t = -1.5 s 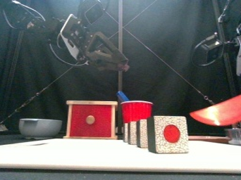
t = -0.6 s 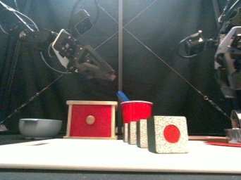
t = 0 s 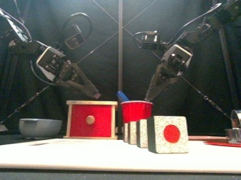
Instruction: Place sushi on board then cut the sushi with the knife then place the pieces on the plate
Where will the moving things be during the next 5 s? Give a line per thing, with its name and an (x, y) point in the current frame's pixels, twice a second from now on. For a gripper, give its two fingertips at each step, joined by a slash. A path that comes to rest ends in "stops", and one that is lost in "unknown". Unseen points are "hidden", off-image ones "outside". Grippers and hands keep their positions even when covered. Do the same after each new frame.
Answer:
sushi piece with green centre: (133, 133) (133, 133) (133, 133) (146, 125) (167, 113) hidden hidden hidden hidden hidden hidden
sushi piece with red centre: (140, 133) (140, 133) (140, 133) (140, 133) (140, 133) (140, 133) (140, 133) (140, 133) (140, 133) (139, 133) (144, 128)
robot's left gripper: (91, 96)/(85, 93) (86, 100)/(78, 97) (84, 100)/(77, 98) (84, 101)/(77, 98) (84, 101)/(77, 98) (84, 101)/(77, 98) (84, 101)/(77, 98) (84, 100)/(77, 97) (84, 101)/(77, 98) (83, 102)/(75, 99) (81, 103)/(73, 101)
robot's right gripper: (149, 92)/(146, 97) (129, 107)/(127, 110) (127, 121)/(125, 122) (128, 120)/(127, 121) (159, 107)/(159, 109) (163, 131)/(165, 131) (158, 116)/(160, 118) (143, 91)/(139, 96) (138, 102)/(133, 106) (138, 113)/(133, 116) (136, 122)/(132, 124)

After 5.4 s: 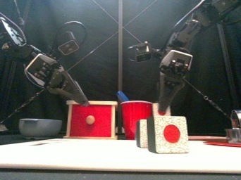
sushi piece with red centre: (162, 111) (184, 125) (189, 132) (188, 132) (188, 132) (188, 132) (188, 132) (188, 132) (188, 132) hidden hidden
sushi piece with green centre: (151, 133) (151, 133) (151, 133) (151, 133) (151, 133) (149, 133) (147, 133) (173, 128) (199, 122) (203, 131) (198, 132)
robot's left gripper: (81, 104)/(73, 101) (81, 104)/(73, 102) (81, 105)/(74, 103) (81, 105)/(74, 103) (79, 107)/(72, 105) (78, 108)/(71, 106) (77, 109)/(69, 108) stops
robot's right gripper: (156, 108)/(154, 110) (184, 125)/(184, 125) (183, 133)/(184, 133) (166, 101)/(164, 105) (158, 101)/(148, 106) (149, 105)/(139, 110) (143, 118)/(137, 120) (166, 109)/(164, 111) (193, 121)/(195, 122) (197, 130)/(198, 131) (191, 122)/(194, 124)

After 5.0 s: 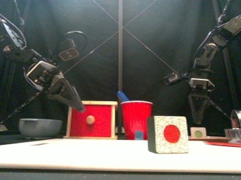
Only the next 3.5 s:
sushi piece with red centre: (168, 135) (168, 135) (168, 135) (168, 135) (171, 115) (181, 111) (190, 120) (190, 132)
robot's left gripper: (77, 110)/(70, 108) (77, 109)/(70, 108) (78, 105)/(72, 103) stops
robot's right gripper: (191, 122)/(194, 124) (175, 92)/(171, 99) (165, 78)/(152, 93) (166, 97)/(148, 112) (161, 120)/(151, 124) (171, 105)/(170, 107) (186, 128)/(188, 128) (181, 125)/(185, 125)

